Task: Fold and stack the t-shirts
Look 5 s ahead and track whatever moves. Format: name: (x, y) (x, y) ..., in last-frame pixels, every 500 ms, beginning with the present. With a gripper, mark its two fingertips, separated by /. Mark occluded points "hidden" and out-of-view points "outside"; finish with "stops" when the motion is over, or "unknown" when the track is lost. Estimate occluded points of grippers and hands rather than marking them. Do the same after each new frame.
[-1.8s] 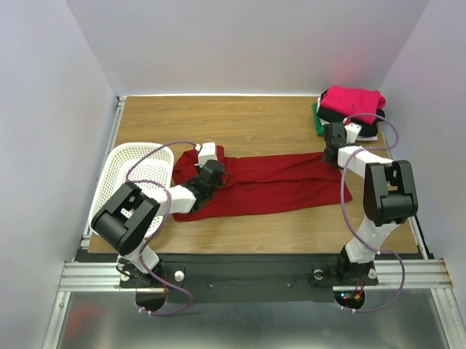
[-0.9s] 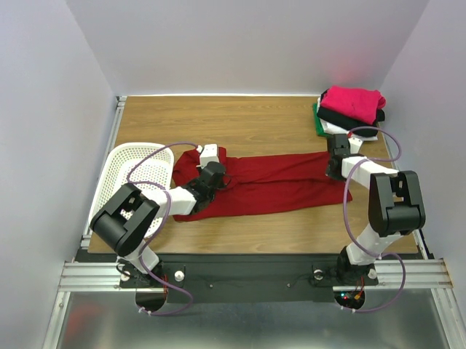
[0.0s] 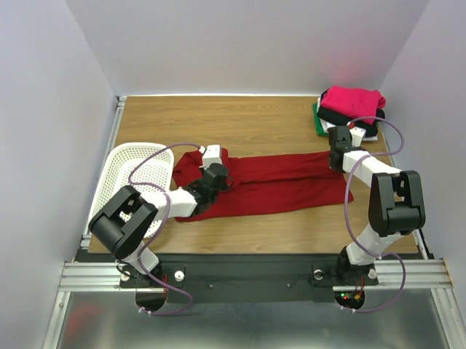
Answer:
robot's left gripper: (222, 174)/(222, 174) (224, 175)/(224, 175) (227, 182)/(228, 182) (212, 168)/(230, 167) (218, 153)/(235, 151) (223, 158)/(223, 158) (210, 172)/(210, 172) (203, 186)/(206, 185) (204, 177)/(213, 175) (216, 181)/(226, 180) (213, 196)/(223, 194)
robot's right gripper: (345, 168)/(345, 168) (351, 165)/(351, 165) (352, 172)/(357, 174) (343, 156)/(361, 164) (323, 154)/(340, 160) (320, 153)/(337, 159) (316, 153)/(333, 158) (311, 156)/(329, 161) (308, 157)/(326, 161) stops

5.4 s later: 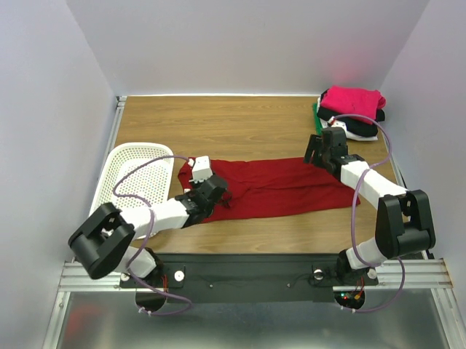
robot's left gripper: (206, 188)/(216, 186) (206, 184)/(216, 182) (211, 184)/(211, 184) (205, 183)/(205, 183) (201, 195)/(201, 195) (187, 200)/(201, 194) (201, 181)/(222, 176) (197, 176)/(216, 171) (194, 169)/(212, 164) (193, 152)/(211, 146) (208, 165)/(226, 161)
robot's right gripper: (307, 156)/(324, 161) (307, 156)/(324, 160) (306, 156)/(324, 160) (306, 157)/(323, 161) (306, 157)/(324, 161) (305, 157)/(323, 161) (306, 160)/(324, 164) (304, 162)/(323, 166) (305, 160)/(323, 164) (310, 159)/(328, 165) (267, 168)/(285, 167)

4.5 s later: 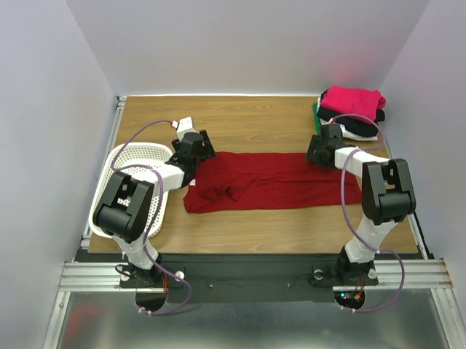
robot's left gripper: (193, 152)/(211, 146) (208, 165)/(226, 161) (207, 166)/(225, 162) (207, 164)/(225, 161) (207, 164)/(225, 160) (205, 163)/(224, 160) (201, 157)/(220, 153) (201, 173)/(220, 169) (200, 180)/(218, 176) stops
robot's right gripper: (310, 159)/(328, 165) (267, 168)/(285, 167) (236, 195)/(250, 189) (230, 194)/(242, 189) (230, 195)/(237, 192) (231, 194)/(233, 193) (223, 196)/(231, 191) (224, 199)/(232, 195) (228, 197)/(231, 195) (230, 193)/(230, 193) (236, 193)/(236, 193)

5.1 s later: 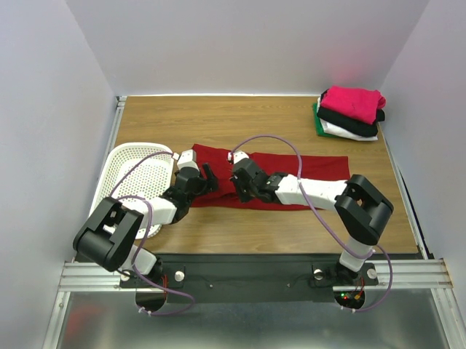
dark red t-shirt: (265, 180) (265, 180) (265, 180) (265, 180) (265, 178) (262, 182) (261, 187) (261, 187) (263, 184) (258, 181) (254, 182)
robot's left gripper: (200, 182)/(218, 178) (198, 182)/(216, 178) (197, 178)/(215, 174) (209, 180)/(227, 177) (216, 168)/(234, 165) (216, 158)/(234, 154) (208, 152)/(226, 149) (209, 175)/(227, 172) (219, 161)/(235, 158) (226, 147)/(242, 144) (224, 138)/(239, 134)
robot's right gripper: (240, 194)/(240, 194) (240, 194)/(250, 189) (252, 178)/(269, 173) (268, 175)/(284, 173) (265, 179)/(281, 178) (256, 189)/(271, 186) (263, 190)/(280, 188) (269, 194)/(287, 193) (265, 195)/(282, 193) (248, 194)/(264, 191) (241, 202)/(257, 199)

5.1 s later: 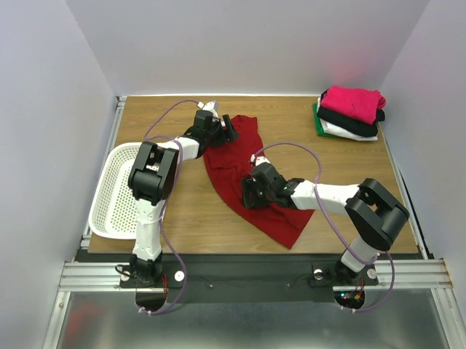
dark red t-shirt: (253, 182) (253, 184) (252, 184) (251, 183) (248, 181) (247, 181) (247, 181) (247, 180) (246, 171) stops
robot's left gripper: (224, 138)/(240, 134) (223, 131)/(239, 128) (230, 154)/(246, 152) (235, 144)/(250, 142) (237, 135)/(252, 133) (238, 131)/(254, 129) (233, 128)/(250, 126) (230, 136)/(247, 135) (231, 129)/(247, 127) (230, 127)/(246, 125) (207, 134)/(226, 132)
robot's right gripper: (242, 204)/(257, 200) (254, 200)/(272, 196) (260, 211)/(278, 208) (247, 217)/(265, 213) (239, 223)/(256, 218) (235, 226)/(252, 221) (238, 214)/(257, 208) (242, 209)/(261, 203) (241, 197)/(260, 192) (239, 194)/(261, 188) (252, 202)/(274, 197)

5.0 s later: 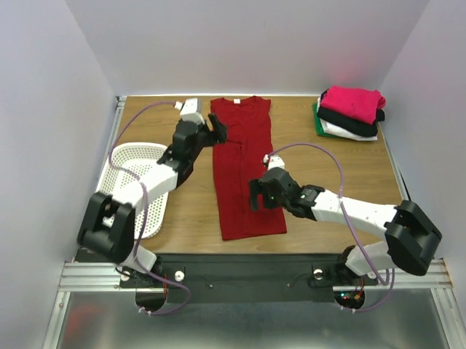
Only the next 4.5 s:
robot's left gripper: (208, 129)/(227, 127) (206, 199)/(225, 197) (209, 216)/(227, 213) (216, 226)/(232, 224) (221, 234)/(231, 231) (226, 233)/(226, 233) (226, 234)/(226, 234) stops
robot's right gripper: (250, 200)/(273, 195) (270, 219)/(294, 217) (277, 224)/(291, 223) (278, 225)/(287, 225) (281, 228)/(288, 228) (284, 228)/(285, 228) (287, 227)/(291, 227) (290, 226)/(297, 227) (286, 227)/(291, 227) (286, 227)/(286, 227)

